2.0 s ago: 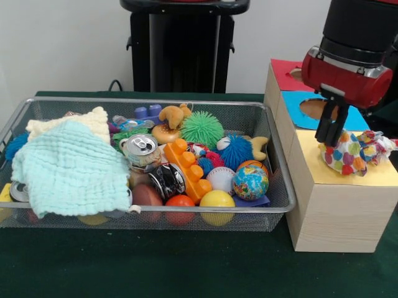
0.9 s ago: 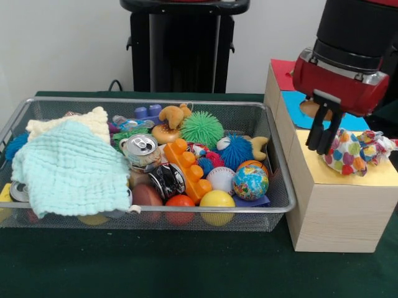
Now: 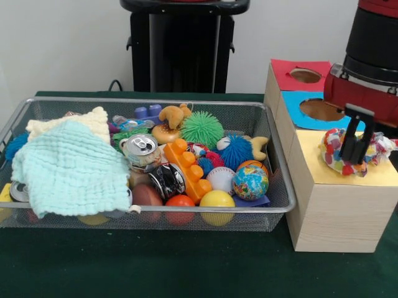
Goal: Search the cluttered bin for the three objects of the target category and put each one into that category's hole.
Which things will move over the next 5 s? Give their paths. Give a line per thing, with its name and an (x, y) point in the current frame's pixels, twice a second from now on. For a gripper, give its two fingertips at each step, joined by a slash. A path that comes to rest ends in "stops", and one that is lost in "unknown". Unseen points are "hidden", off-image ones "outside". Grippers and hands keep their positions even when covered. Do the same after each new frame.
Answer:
crumpled polka-dot paper: (356, 152) (355, 153) (354, 154) (356, 151) (357, 150) (354, 150) (352, 149) (348, 147) (345, 147) hidden hidden
gripper: (345, 160)/(345, 160) (343, 165)/(343, 165) (348, 168)/(348, 168) (358, 165)/(358, 165) (360, 165)/(360, 165) (359, 169)/(359, 169) (360, 169)/(360, 169) (353, 163)/(353, 163) (348, 161)/(348, 161) (343, 186)/(343, 186) (346, 186)/(346, 186)

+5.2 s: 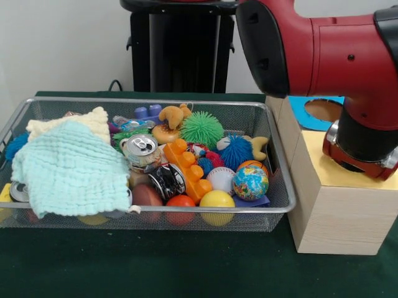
gripper: (346, 186)/(346, 186) (340, 189)/(340, 189) (333, 187)/(333, 187) (335, 179)/(335, 179) (343, 166)/(343, 166) (364, 145)/(364, 145) (390, 115)/(390, 115) (384, 119)/(384, 119) (359, 141)/(359, 141) (351, 162)/(351, 162) (347, 169)/(347, 169)

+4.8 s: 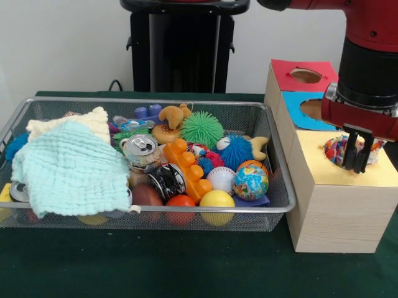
crumpled polka-dot paper: (353, 151) (353, 151) (353, 151) (353, 152) (352, 153) (351, 154) hidden hidden hidden (350, 163) (350, 163)
gripper: (347, 170)/(347, 170) (339, 161)/(339, 161) (334, 139)/(334, 139) (340, 133)/(340, 133) (340, 141)/(340, 141) (336, 149)/(336, 149) (327, 182)/(327, 182) (336, 193)/(336, 193) (342, 186)/(342, 186) (359, 154)/(359, 154) (381, 131)/(381, 131)

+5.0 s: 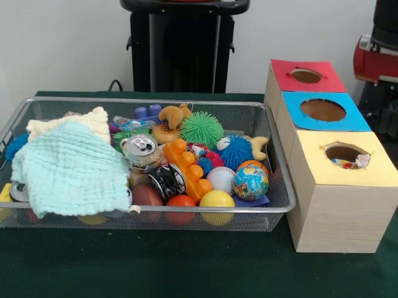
gripper: (380, 134)/(380, 134) (358, 128)/(358, 128) (275, 141)/(266, 138) (242, 154)/(210, 141) (217, 157)/(191, 144) (212, 153)/(191, 139) (200, 143)/(181, 130) (186, 146)/(169, 133) (179, 153)/(164, 141) (194, 146)/(179, 134) (202, 143)/(187, 131)

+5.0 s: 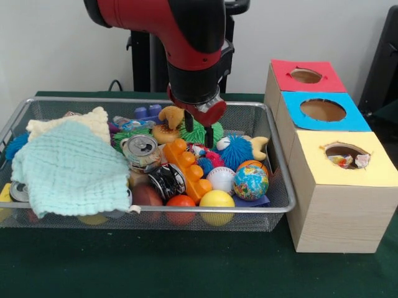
crumpled polka-dot paper: (197, 151) (197, 152) (196, 154) (195, 152) (197, 150) (203, 144) (218, 137) (234, 129) (251, 129) (252, 127) (234, 119)
green spiky ball with eyes: (202, 130) (201, 133) (199, 136) (199, 136) (201, 133) (205, 129) (213, 127) (235, 122) (251, 124) (251, 123) (236, 118)
gripper: (202, 143)/(187, 131) (202, 153)/(188, 142) (200, 160)/(186, 149) (193, 154)/(192, 153) (195, 150)/(195, 150) (205, 142)/(205, 142) (222, 131)/(221, 130) (240, 123)/(239, 123) (255, 122)/(255, 122) (256, 121)/(255, 121) (241, 114)/(240, 114)

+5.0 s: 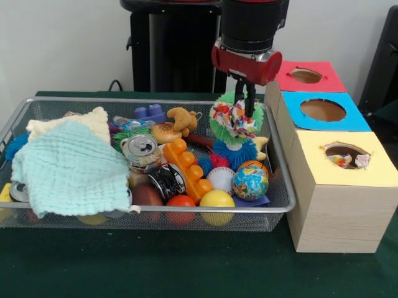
crumpled polka-dot paper: (234, 119) (213, 120) (196, 134) (192, 144) (194, 148) (201, 149) (208, 151) (210, 147) (220, 134) (238, 120) (284, 121)
green spiky ball with eyes: (236, 118) (217, 122) (203, 134) (199, 140) (199, 141) stops
gripper: (244, 115)/(243, 115) (220, 109)/(220, 109) (203, 123)/(196, 119) (196, 143)/(178, 133) (195, 147)/(177, 139) (197, 140)/(197, 140) (208, 145)/(208, 145) (208, 144)/(208, 144) (213, 117)/(213, 117) (221, 101)/(221, 101) (267, 103)/(267, 103)

